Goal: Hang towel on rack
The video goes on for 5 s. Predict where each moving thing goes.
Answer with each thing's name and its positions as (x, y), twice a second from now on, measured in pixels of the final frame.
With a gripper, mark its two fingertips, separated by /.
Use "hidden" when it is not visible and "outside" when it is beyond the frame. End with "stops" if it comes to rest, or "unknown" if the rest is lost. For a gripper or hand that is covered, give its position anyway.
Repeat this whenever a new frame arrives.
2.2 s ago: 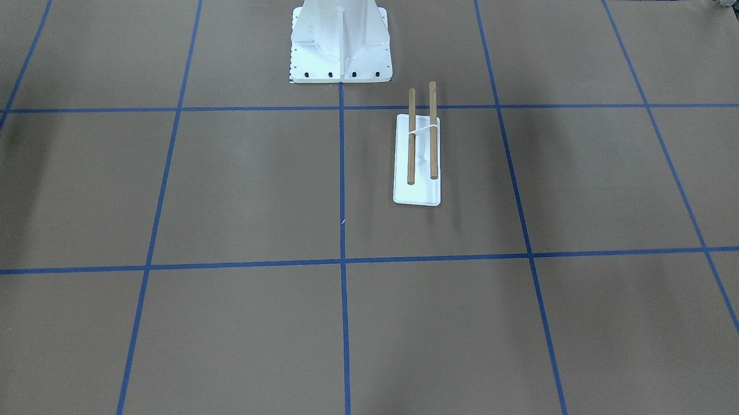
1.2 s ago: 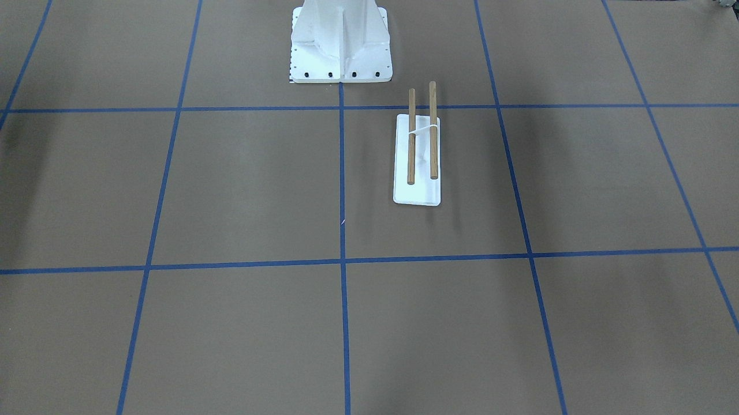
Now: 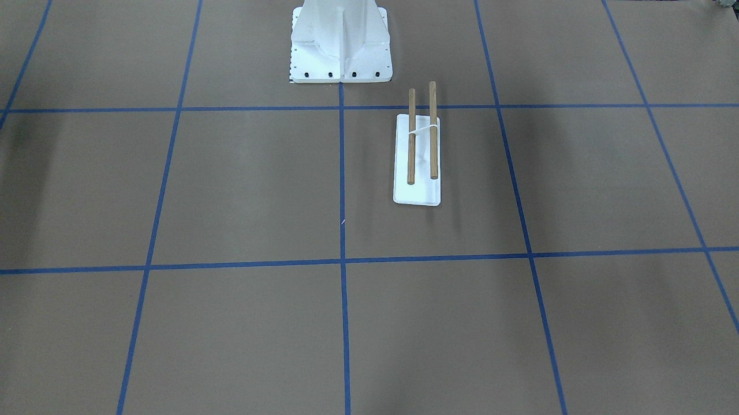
robot's left gripper: outside outside outside outside outside outside outside outside outside outside outside/(715, 219)

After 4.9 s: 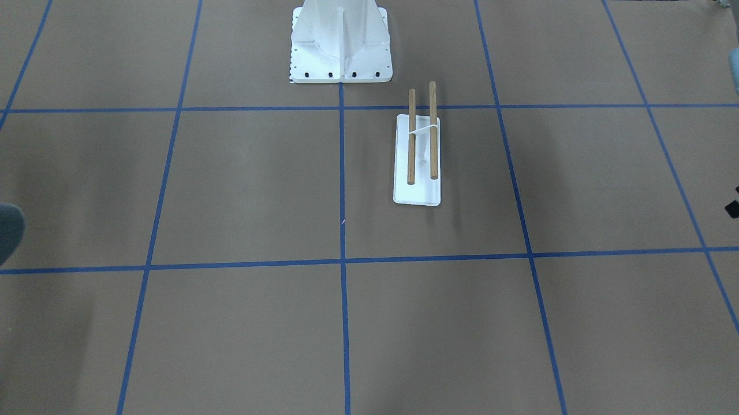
blue and grey towel: (2, 233) (103, 210) (204, 187) (257, 166) (282, 155) (286, 156) (290, 158) (317, 180) (346, 147) (385, 139) (404, 143)
robot's left gripper: outside/(730, 214) (609, 233)/(569, 235) (452, 220)/(416, 225) (360, 182)/(327, 190) (321, 154)/(287, 161) (308, 154)/(280, 159) (289, 150)/(289, 150) (305, 124)/(305, 124) (346, 104)/(346, 104) (391, 104)/(391, 104) (464, 113)/(464, 113)
robot's right gripper: outside (59, 206)/(57, 206) (188, 163)/(186, 163) (261, 128)/(259, 128) (274, 123)/(273, 124) (280, 120)/(279, 121) (286, 114)/(283, 115) (290, 98)/(253, 117) (218, 105)/(164, 125) (137, 128)/(74, 144) (110, 143)/(46, 159)

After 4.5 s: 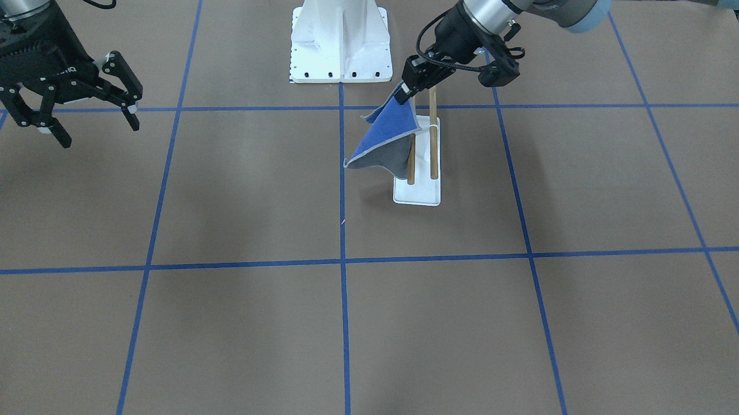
blue and grey towel: (387, 139) (405, 144) (423, 148) (441, 152) (429, 156) (418, 160) stops
robot's left gripper: (395, 104)/(395, 104) (466, 114)/(466, 114) (477, 138)/(477, 138) (485, 153)/(485, 153) (494, 157)/(488, 158) (530, 157)/(502, 162) (664, 169)/(627, 167) outside outside outside outside
robot's right gripper: (135, 129)/(72, 145) (109, 144)/(46, 159) (96, 147)/(33, 164) (90, 146)/(28, 164) (86, 148)/(23, 165) (60, 156)/outside outside outside outside outside outside

